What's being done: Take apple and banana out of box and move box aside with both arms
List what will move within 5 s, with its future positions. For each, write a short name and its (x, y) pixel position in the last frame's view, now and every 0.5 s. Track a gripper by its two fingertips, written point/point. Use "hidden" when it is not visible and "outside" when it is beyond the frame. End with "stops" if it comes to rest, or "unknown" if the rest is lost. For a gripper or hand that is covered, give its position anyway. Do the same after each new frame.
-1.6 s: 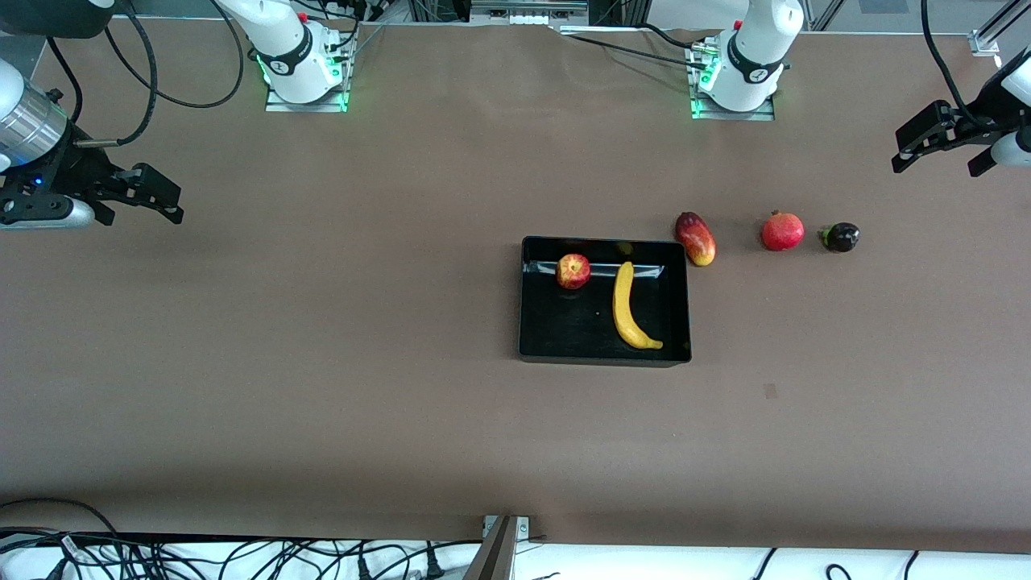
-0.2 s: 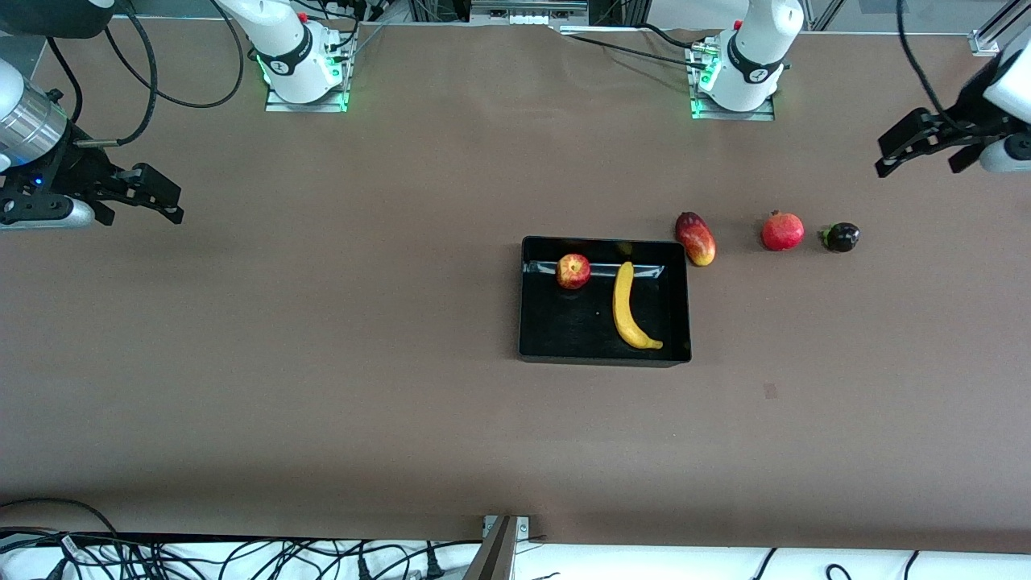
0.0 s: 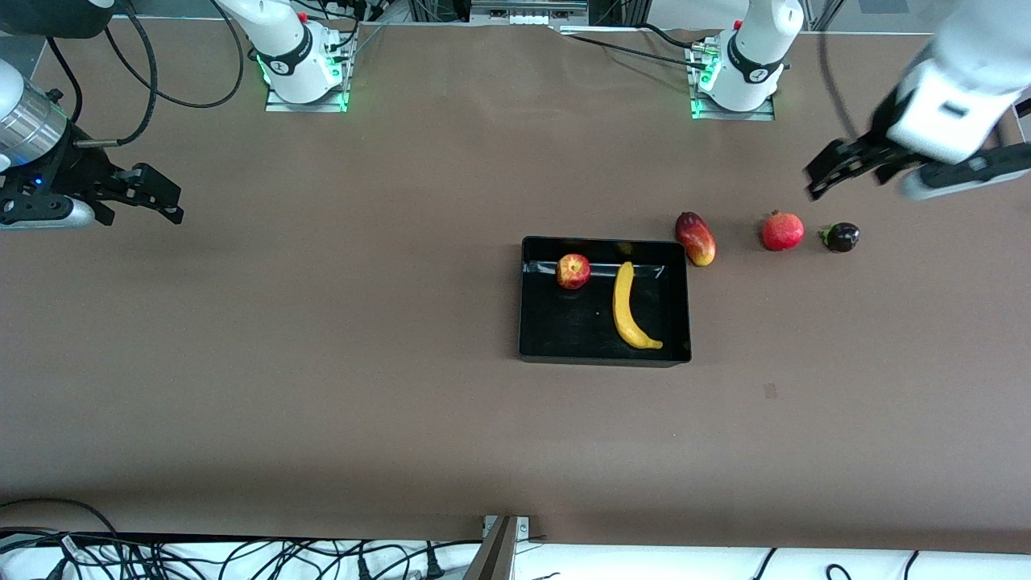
red-yellow apple: (574, 271) (574, 271) (574, 271) (574, 271) hidden hidden hidden (747, 304) (759, 321) (775, 343) (784, 358)
robot's left gripper: (810, 195)/(871, 181) (680, 283)/(721, 252) (603, 296)/(639, 269) (560, 290)/(596, 269) (552, 289)/(587, 268) (554, 283)/(577, 268) (576, 280)/(602, 264) (688, 306)/(719, 292) (764, 348)/(795, 340) (762, 365)/(792, 359) (752, 340)/(796, 328)

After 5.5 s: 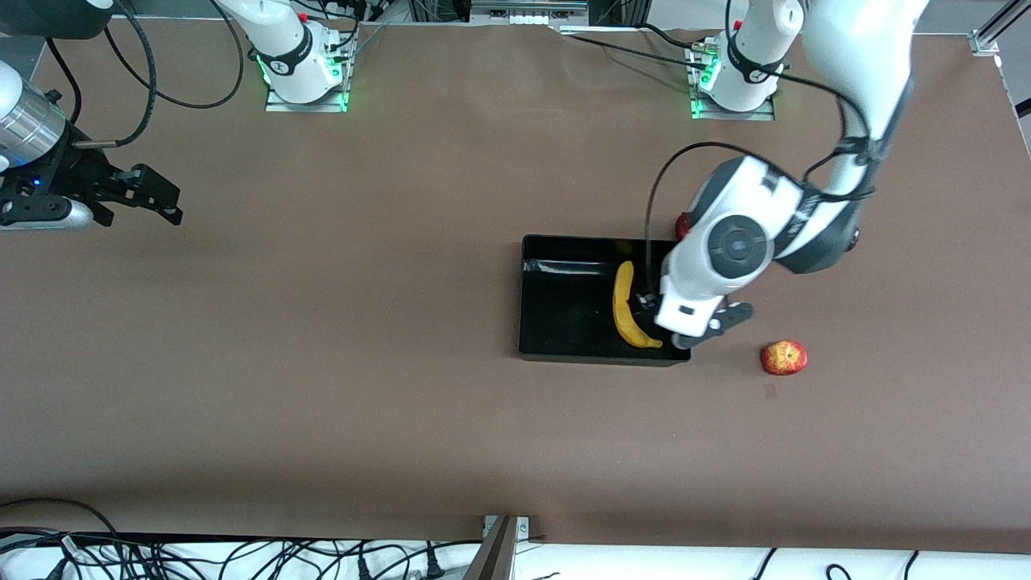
yellow banana: (630, 309) (630, 309) (624, 305) (632, 291) (666, 267) (775, 280) (870, 338) (846, 369) stops
robot's left gripper: (641, 303)/(683, 282) (618, 322)/(655, 301) (614, 327)/(645, 309) (624, 312)/(639, 303) (652, 287)/(669, 279) (749, 297)/(769, 293) (848, 350)/(867, 349) (824, 376)/(844, 376) (824, 373)/(870, 372) (850, 313)/(905, 308) (891, 188)/(959, 184)

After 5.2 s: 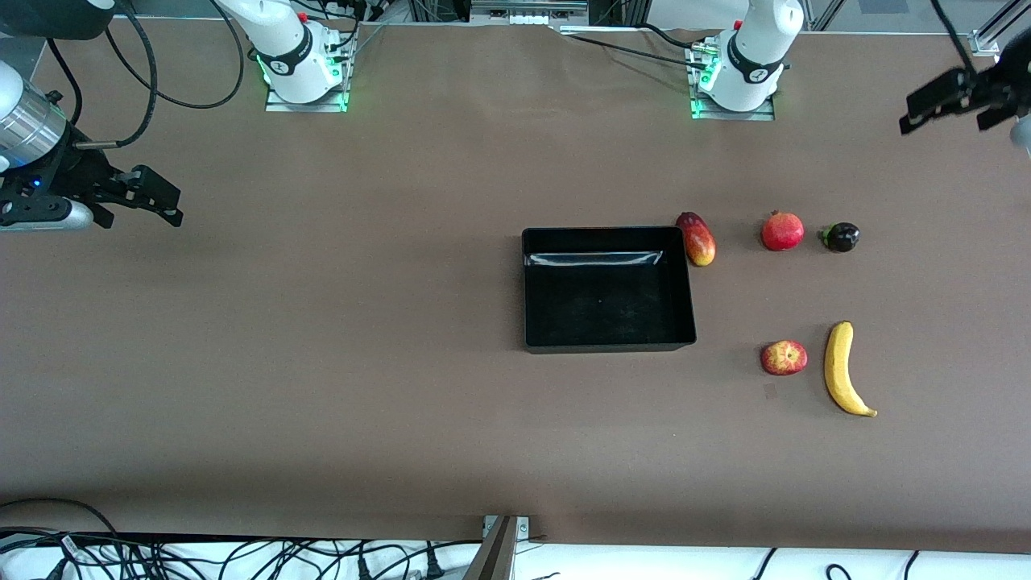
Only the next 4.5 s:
black plastic box: (609, 290) (609, 290) (609, 290) (609, 290) (609, 290) (592, 296) (523, 313) (353, 335) (252, 325) (260, 320)
robot's left gripper: (900, 128)/(972, 124) (906, 89)/(979, 85) (910, 85)/(984, 83) (909, 93)/(983, 91) (900, 105)/(972, 104) (887, 115)/(957, 114) (882, 118)/(951, 118) stops
robot's right gripper: (114, 222)/(176, 221) (127, 229)/(187, 227) (302, 259)/(353, 250) (468, 272)/(512, 268) (504, 266)/(544, 263) (514, 277)/(523, 276) (449, 300)/(451, 300) (241, 320)/(242, 320) (185, 307)/(186, 307) (186, 302)/(198, 301)

